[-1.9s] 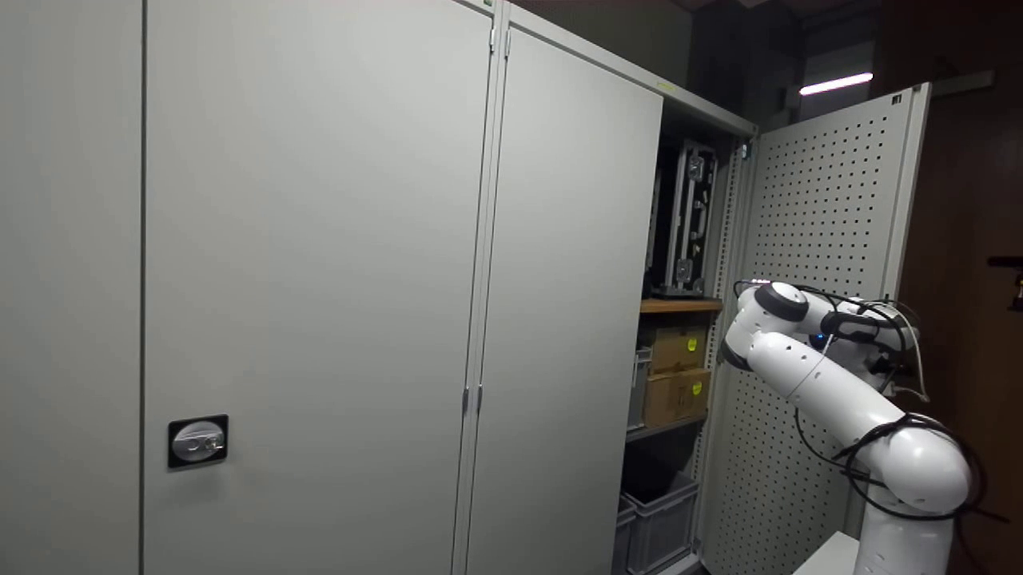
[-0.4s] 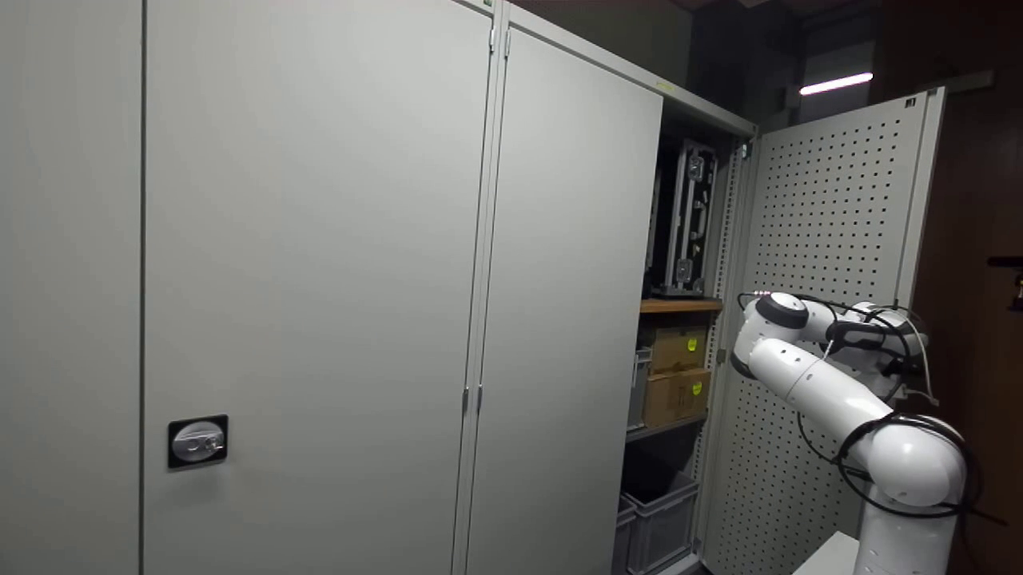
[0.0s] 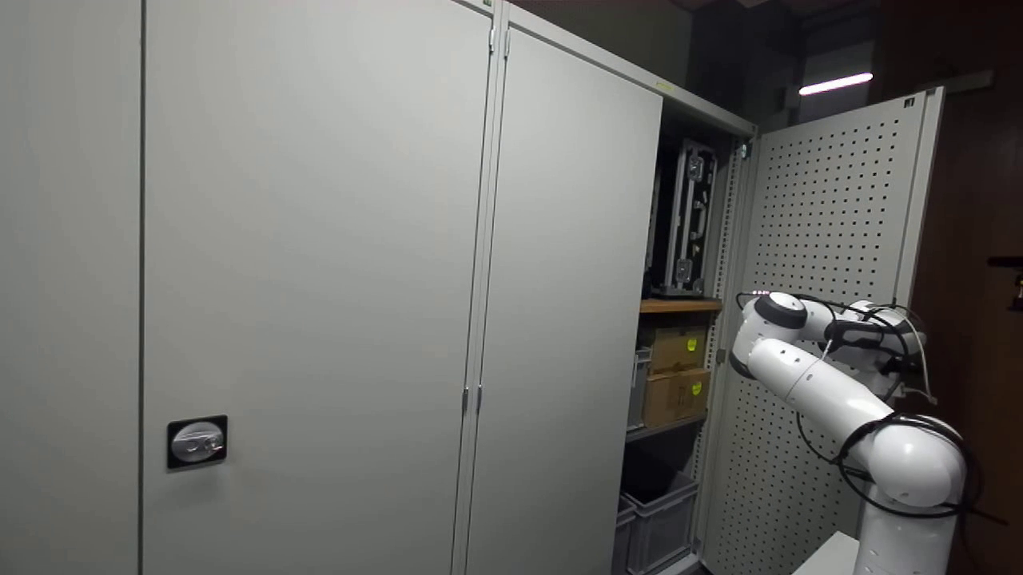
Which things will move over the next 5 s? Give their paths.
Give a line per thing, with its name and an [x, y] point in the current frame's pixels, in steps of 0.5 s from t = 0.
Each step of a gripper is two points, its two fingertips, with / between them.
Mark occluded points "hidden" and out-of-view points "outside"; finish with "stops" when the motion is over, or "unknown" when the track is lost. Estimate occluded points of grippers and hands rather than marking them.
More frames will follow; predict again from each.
gripper: [922, 372]/[887, 371] [885, 358]/[851, 357] [838, 340]/[806, 339] [808, 332]/[777, 332] [791, 327]/[760, 327] [790, 326]/[760, 326] [796, 326]/[765, 327] [808, 330]/[786, 330] [822, 335]/[819, 335] [857, 342]/[857, 342] [887, 348]/[887, 348]

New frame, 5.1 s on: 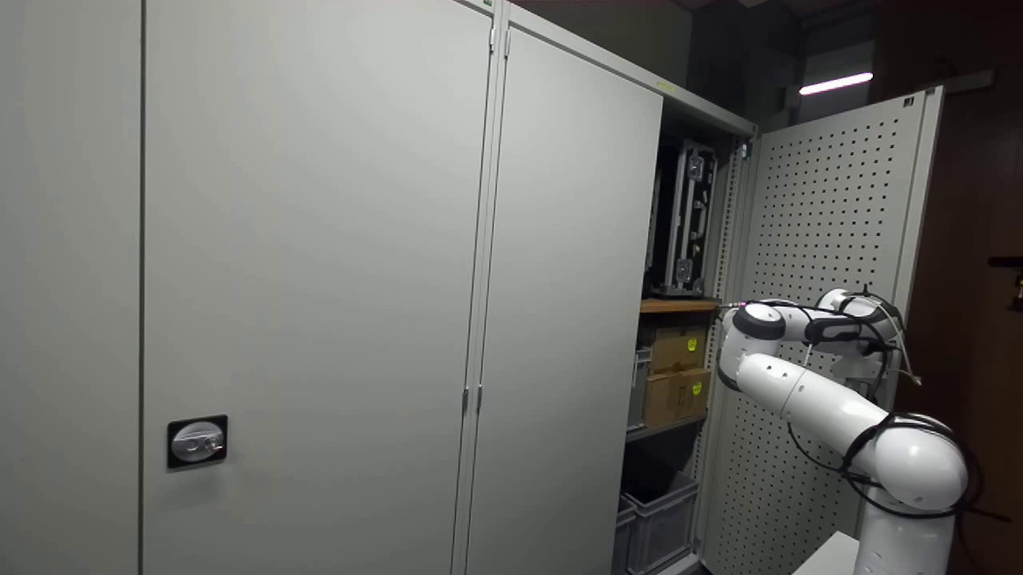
gripper: [888, 348]/[887, 348] [890, 346]/[890, 346] [896, 347]/[896, 347] [902, 347]/[901, 348] [906, 348]/[905, 348] [909, 348]/[909, 348] [911, 351]/[910, 351] [912, 351]/[912, 351] [912, 351]/[912, 351] [908, 359]/[907, 359] [878, 356]/[878, 356]

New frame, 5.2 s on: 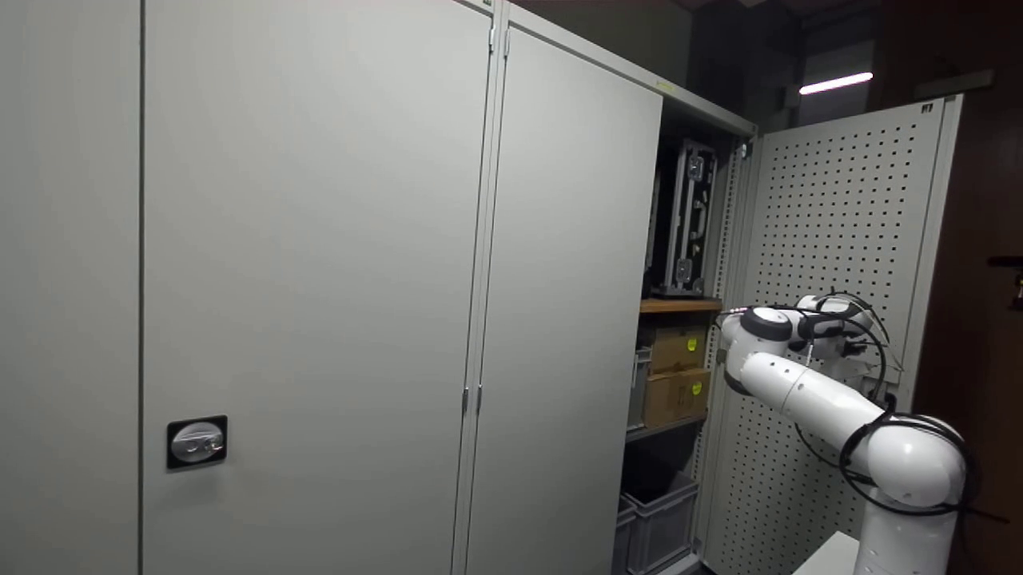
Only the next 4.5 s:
gripper: [855, 352]/[855, 352] [796, 341]/[796, 341] [751, 328]/[750, 328] [710, 315]/[710, 315] [688, 314]/[688, 314] [686, 335]/[686, 335] [690, 369]/[690, 369] [680, 398]/[679, 398] [679, 424]/[679, 424] [678, 427]/[677, 428]

